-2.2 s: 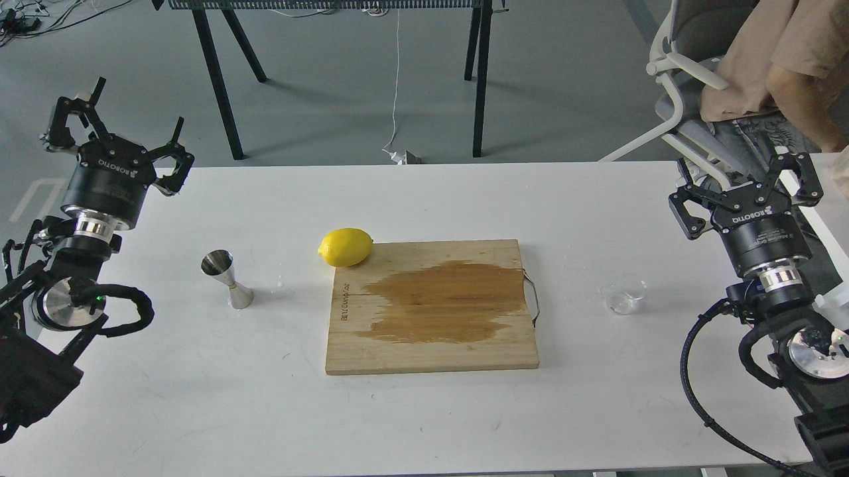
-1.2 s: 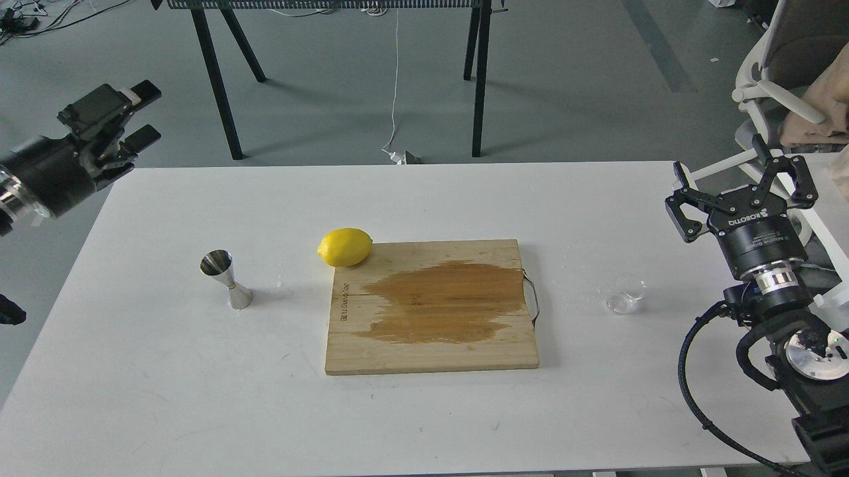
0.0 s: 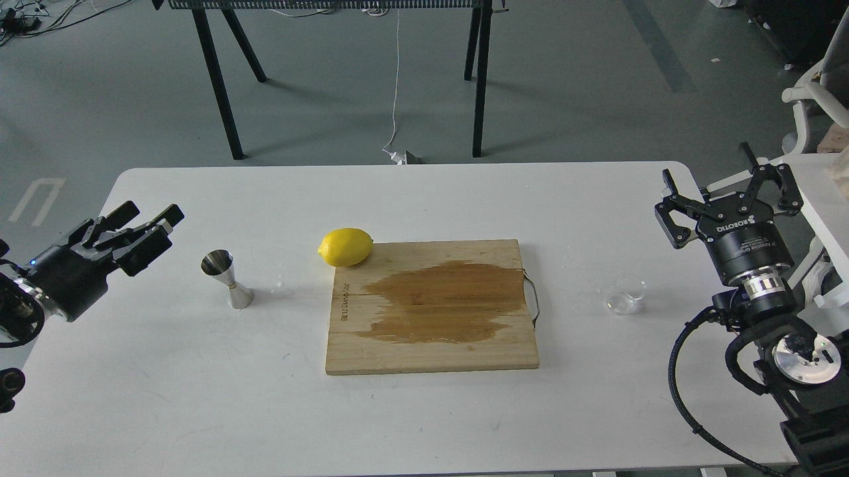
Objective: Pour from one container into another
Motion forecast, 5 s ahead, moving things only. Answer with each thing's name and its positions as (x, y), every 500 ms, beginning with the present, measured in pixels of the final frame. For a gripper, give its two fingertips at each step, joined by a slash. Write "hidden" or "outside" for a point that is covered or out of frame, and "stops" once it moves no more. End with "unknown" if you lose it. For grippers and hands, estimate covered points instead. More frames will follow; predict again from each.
steel jigger: (228, 280) (228, 280) (228, 280) (228, 280) (228, 280) (228, 280) (228, 280) (222, 272) (255, 216) (386, 146) (455, 225)
robot's left gripper: (180, 218)/(137, 212) (215, 282)/(173, 274) (238, 316)/(197, 310) (249, 300)/(208, 294) (253, 291)/(213, 286) (257, 276)/(219, 273) (251, 276)/(229, 274) (239, 271)/(235, 271) (261, 209)/(257, 208) (422, 153)/(419, 150) (474, 232)/(471, 229)
robot's right gripper: (743, 146)/(671, 169) (743, 149)/(672, 172) (743, 148)/(672, 171) (745, 151)/(673, 174) (747, 150)/(675, 173) (748, 152)/(676, 176) (747, 153)/(676, 176) (748, 154)/(677, 177) (748, 152)/(677, 175) (777, 157)/(705, 180) (783, 159)/(711, 183)

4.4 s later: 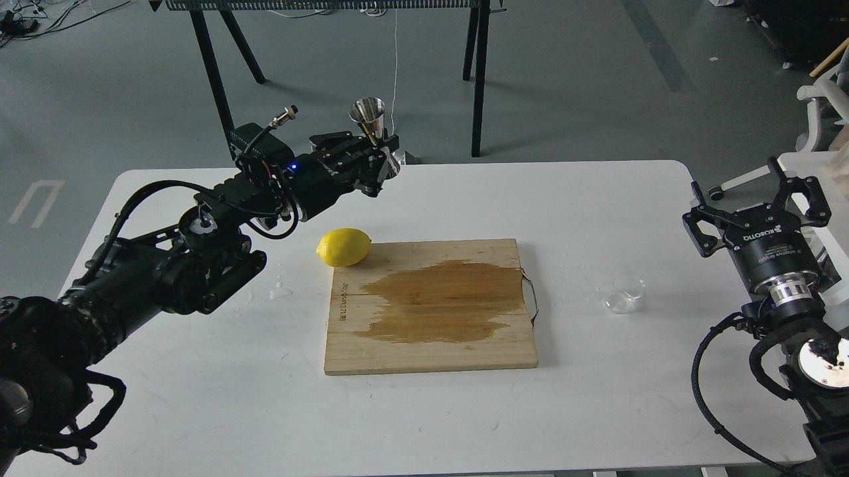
steel jigger: (377, 136) (459, 222) (419, 246) (432, 254) (431, 263) (433, 276) stops
robot's left gripper: (406, 145)/(403, 143) (478, 227)/(475, 224) (436, 252)/(433, 249) (451, 258)/(447, 255) (454, 269)/(441, 260) (456, 275)/(436, 259) (460, 282)/(431, 259) (458, 284)/(428, 261) (455, 293)/(425, 271) (453, 302)/(423, 280) (452, 306)/(422, 285)
robot's right gripper: (773, 158)/(701, 181) (783, 159)/(711, 183) (784, 163)/(712, 187) (782, 166)/(710, 189) (782, 166)/(710, 189) (782, 166)/(711, 189) (783, 167)/(711, 190) (784, 169)/(713, 192) stops

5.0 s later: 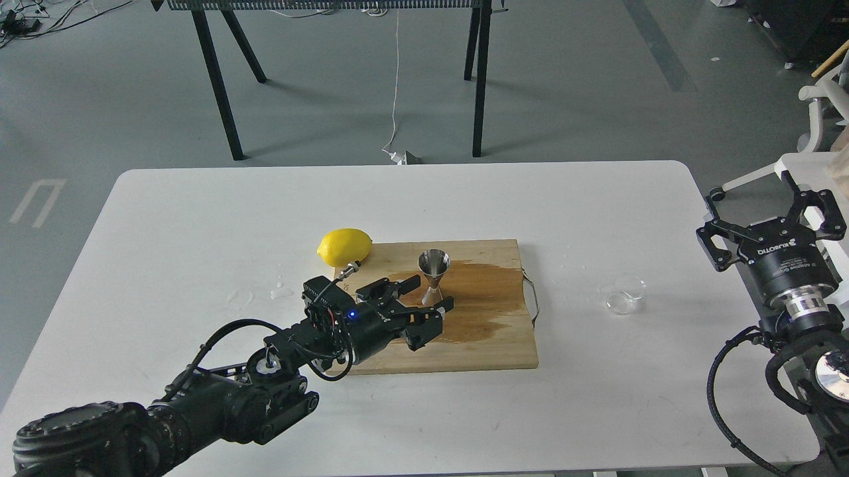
robot's left gripper: (452, 305)/(422, 284) (430, 298)/(400, 279) (397, 285)/(367, 271) (365, 220)/(352, 241) (286, 124)/(315, 165) (269, 119)/(305, 160) (268, 125)/(304, 165) (268, 132)/(304, 172) (266, 136)/(301, 176) stops
robot's right gripper: (785, 174)/(713, 196) (787, 176)/(715, 198) (788, 182)/(717, 204) (783, 221)/(714, 240) (760, 269)/(694, 283) (707, 304)/(650, 313) (669, 300)/(617, 310) (659, 288)/(609, 297) (655, 289)/(610, 296) (649, 289)/(608, 295) (641, 289)/(614, 293)

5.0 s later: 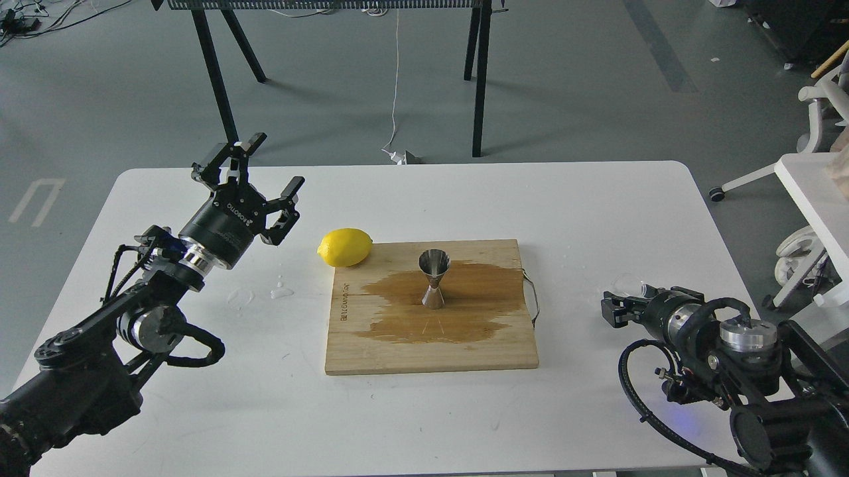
small clear glass cup: (626, 294) (626, 293) (600, 270) (525, 212) (478, 208) (460, 224) (447, 236) (440, 237) (441, 236) (445, 229) (429, 233)
robot's right gripper: (641, 289)/(614, 293) (635, 290)/(613, 294) (608, 260)/(587, 268) (542, 187)/(524, 204) (457, 187)/(448, 210) (439, 203)/(435, 228) (445, 212)/(446, 236) (434, 213)/(439, 235) (435, 213)/(443, 233) (439, 205)/(449, 223) (422, 211)/(435, 228)

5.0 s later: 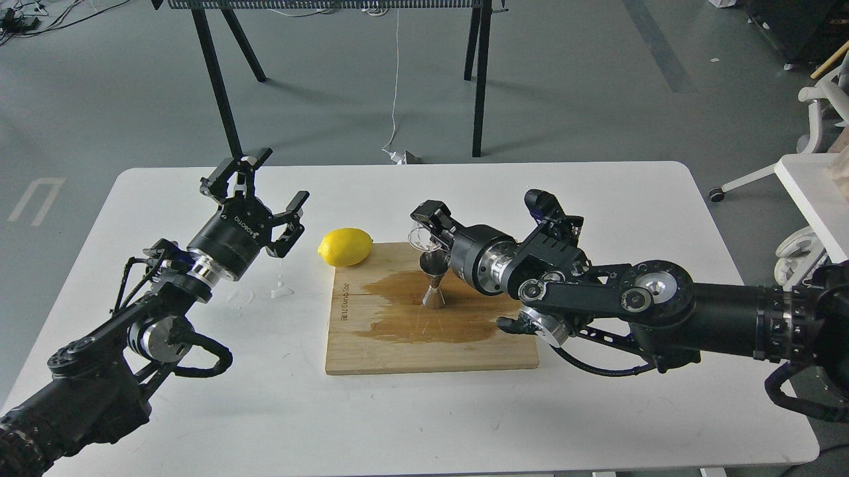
small clear glass cup: (427, 233) (425, 232) (427, 228) (427, 224) (430, 226) (428, 225) (423, 227) (435, 209) (535, 181) (612, 199) (621, 254)
robot's right gripper: (420, 212)/(432, 229) (415, 214)/(429, 230) (416, 215)/(432, 228) (416, 213)/(433, 225) (417, 216)/(435, 226) (415, 217)/(434, 226) (411, 220)/(430, 228) (418, 201)/(437, 211) (508, 127)/(505, 152) (629, 200)/(607, 213) (631, 260)/(609, 264)

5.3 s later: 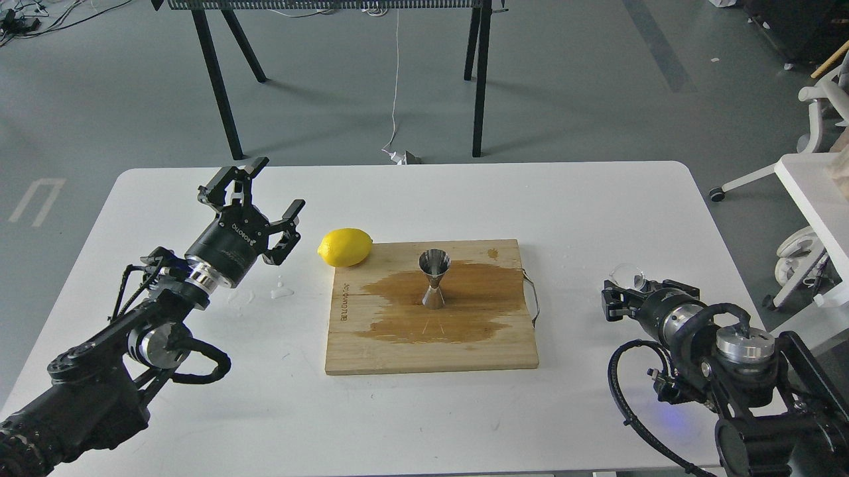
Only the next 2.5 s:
robot's right gripper: (635, 281)/(614, 284) (640, 293)/(610, 297) (649, 288)/(600, 295) (662, 260)/(609, 272) (657, 195)/(605, 229) (682, 147)/(625, 184)

